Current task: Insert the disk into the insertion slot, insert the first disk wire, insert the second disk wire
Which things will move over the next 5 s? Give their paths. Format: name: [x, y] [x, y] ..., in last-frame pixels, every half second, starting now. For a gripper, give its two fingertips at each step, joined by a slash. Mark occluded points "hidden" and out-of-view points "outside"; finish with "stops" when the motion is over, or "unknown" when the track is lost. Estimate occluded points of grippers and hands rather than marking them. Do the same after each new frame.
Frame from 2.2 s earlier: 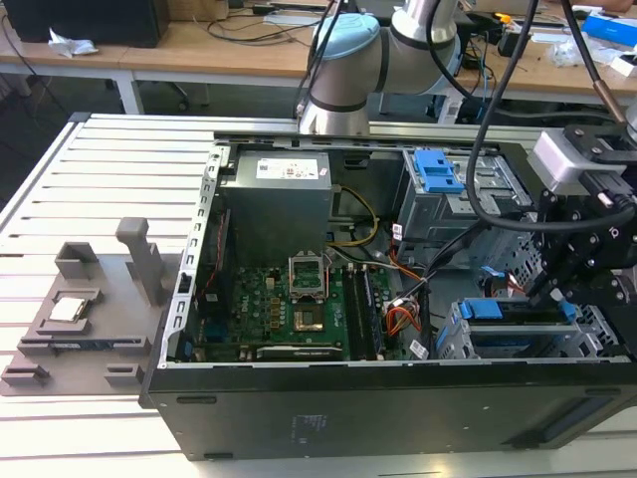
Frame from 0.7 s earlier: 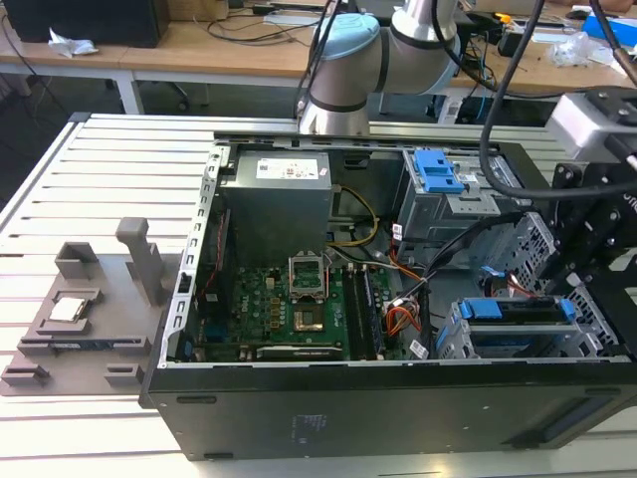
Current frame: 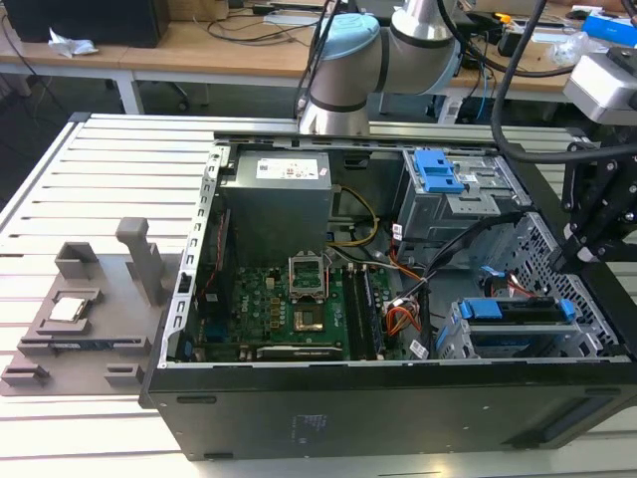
gripper: [567, 263]/[567, 264] [567, 263]/[568, 264] [567, 263]/[568, 264] [567, 263]/[568, 264] [567, 263]/[568, 264] [558, 258]/[566, 270] [549, 258]/[557, 270] [542, 258]/[550, 270] [534, 259]/[541, 271] [528, 259]/[536, 271] [525, 260]/[533, 272]

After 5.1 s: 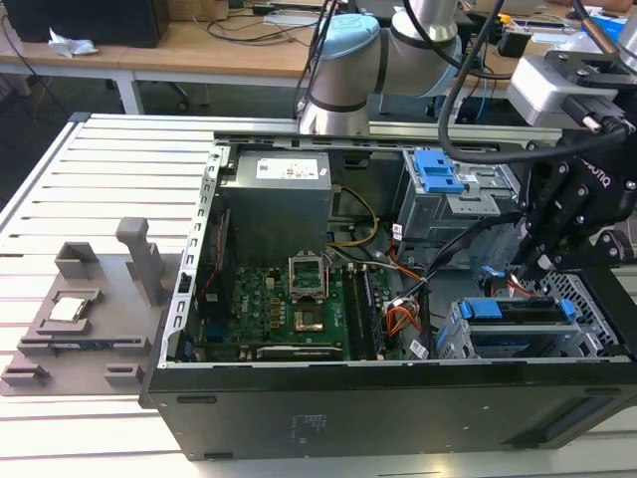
gripper: [525, 261]/[532, 273] [522, 264]/[529, 277] [515, 266]/[522, 278] [511, 264]/[518, 276] [506, 263]/[513, 274] [501, 265]/[508, 275] [501, 271]/[507, 281] [502, 278]/[509, 288] [504, 281]/[507, 285] [505, 281]/[507, 285] [509, 276]/[511, 280]

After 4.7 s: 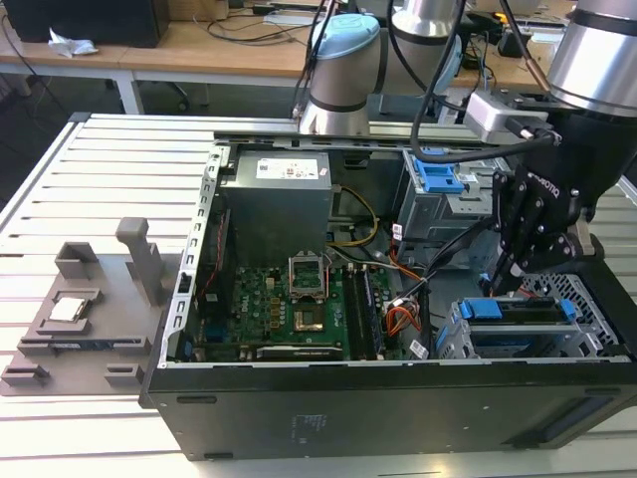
blue SATA data cable: [489, 279] [492, 278] [494, 280] [497, 281] [502, 282] [505, 283] [507, 284] stops
gripper: [505, 281]/[508, 284] [510, 275]/[513, 279] [516, 289]/[519, 293] [514, 285]/[517, 289] [522, 288]/[524, 292] [527, 290]/[529, 295] [528, 291]/[530, 296] [528, 297]/[531, 301] [528, 298]/[531, 303] [529, 291]/[535, 301] [534, 284]/[540, 294]

